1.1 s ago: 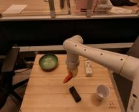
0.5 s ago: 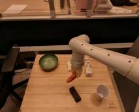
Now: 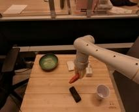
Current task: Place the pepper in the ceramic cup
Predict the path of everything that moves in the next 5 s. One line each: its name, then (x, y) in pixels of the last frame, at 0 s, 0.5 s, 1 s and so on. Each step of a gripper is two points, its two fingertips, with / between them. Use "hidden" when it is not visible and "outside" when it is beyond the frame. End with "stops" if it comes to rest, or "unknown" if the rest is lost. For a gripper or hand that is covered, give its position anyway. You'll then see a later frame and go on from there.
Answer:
red pepper: (74, 78) (79, 80) (85, 82) (89, 84) (93, 86) (95, 87) (96, 88) stops
robot's right gripper: (78, 77)/(77, 76) (82, 79)/(81, 78) (88, 81)/(87, 80) (92, 83)/(91, 82) (96, 85)/(94, 84) (98, 86)/(97, 85) (99, 87)/(98, 86) (100, 87)/(98, 86) (100, 88)/(98, 86) (100, 88)/(98, 86) (100, 89)/(98, 86)

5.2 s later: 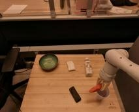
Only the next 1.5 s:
robot's right gripper: (100, 89)/(97, 86) (101, 91)/(97, 85) (103, 93)/(95, 84) (105, 95)/(94, 81)

